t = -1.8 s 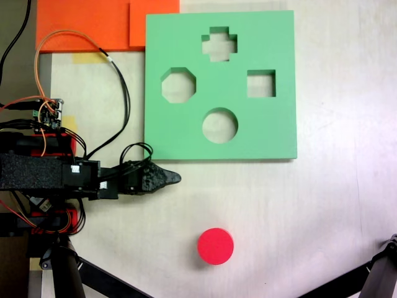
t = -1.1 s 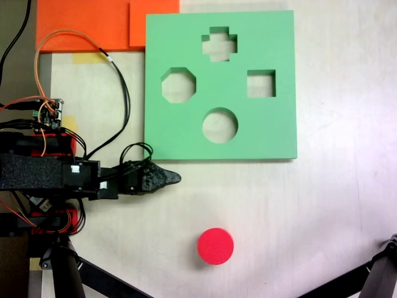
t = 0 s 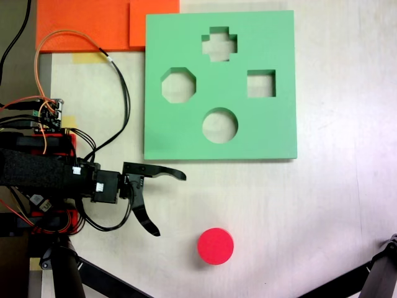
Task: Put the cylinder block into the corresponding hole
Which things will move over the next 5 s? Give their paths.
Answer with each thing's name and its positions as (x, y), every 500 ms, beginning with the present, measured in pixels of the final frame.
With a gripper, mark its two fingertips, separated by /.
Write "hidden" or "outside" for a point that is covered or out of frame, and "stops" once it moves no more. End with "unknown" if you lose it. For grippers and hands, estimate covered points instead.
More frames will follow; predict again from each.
red cylinder block: (215, 246) (216, 248) (217, 249) (220, 250) (224, 253) (228, 254) (226, 254) (223, 250) (224, 228) (221, 177) (213, 131)
gripper: (174, 227)/(179, 182) (180, 247)/(193, 194) (190, 273)/(210, 221) (210, 290)/(232, 239) (222, 291)/(241, 245) (232, 282)/(246, 249) (229, 280)/(243, 247) (225, 279)/(240, 246) (221, 259)/(235, 223) (237, 200)/(238, 164) (229, 136)/(217, 106)

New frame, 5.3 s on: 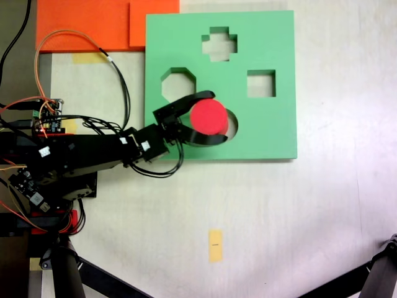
red cylinder block: (209, 119) (217, 115) (220, 117) (223, 118) stops
gripper: (229, 131)/(216, 102) (238, 127)/(224, 98) (242, 132)/(229, 103) (243, 131)/(229, 103) (245, 126)/(231, 99) (244, 127)/(230, 100) (238, 128)/(224, 101) (238, 129)/(225, 102) (241, 138)/(228, 112) (242, 141)/(228, 115) (242, 142)/(229, 117)

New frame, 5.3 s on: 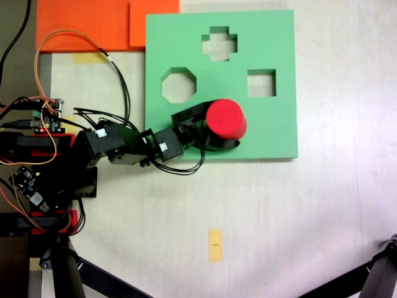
red cylinder block: (226, 120) (224, 121) (231, 124) (232, 125) (236, 126) (238, 125) (238, 125) (239, 125) (241, 127) (240, 126) (233, 122)
gripper: (242, 142)/(229, 117) (239, 144)/(226, 118) (229, 145)/(218, 122) (228, 147)/(217, 124) (235, 149)/(225, 125) (237, 139)/(225, 116) (237, 147)/(220, 114) (245, 156)/(229, 118) (261, 154)/(247, 117) (265, 147)/(253, 117) (254, 144)/(242, 116)

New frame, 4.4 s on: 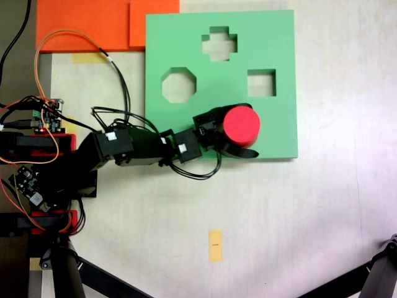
red cylinder block: (241, 127) (234, 123) (227, 119) (220, 116) (218, 116) (216, 116) (218, 112) (219, 108) (231, 103) (237, 101) (237, 101)
gripper: (265, 150)/(252, 117) (258, 146)/(247, 118) (240, 129)/(226, 103) (238, 125)/(223, 100) (233, 127)/(218, 103) (233, 127)/(217, 103) (229, 126)/(214, 102) (227, 126)/(211, 103) (222, 123)/(206, 102) (215, 131)/(199, 108) (224, 150)/(207, 115)

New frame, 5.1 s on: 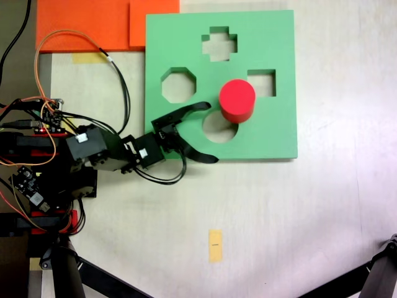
red cylinder block: (237, 101) (237, 101) (237, 101) (239, 101) (240, 101) (237, 102) (234, 103) (224, 108) (211, 114) (207, 119) (215, 118)
gripper: (226, 150)/(209, 113) (241, 145)/(227, 107) (251, 131)/(236, 95) (262, 120)/(245, 85) (264, 119)/(244, 84) (263, 111)/(247, 84) (256, 117)/(241, 91) (231, 122)/(215, 97) (223, 125)/(207, 100) (227, 134)/(213, 107) (236, 131)/(222, 104)

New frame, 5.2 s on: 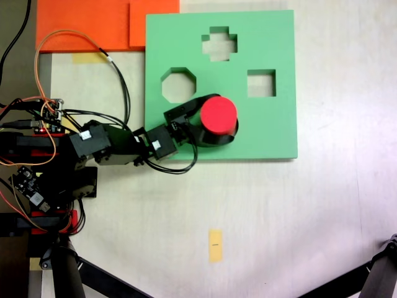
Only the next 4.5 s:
gripper: (238, 131)/(224, 104) (239, 132)/(224, 106) (239, 135)/(225, 109) (239, 135)/(225, 109) (240, 141)/(222, 108) (239, 136)/(220, 103) (211, 113)/(196, 83) (201, 166)/(201, 143) (185, 190)/(167, 187) (183, 181)/(166, 181)

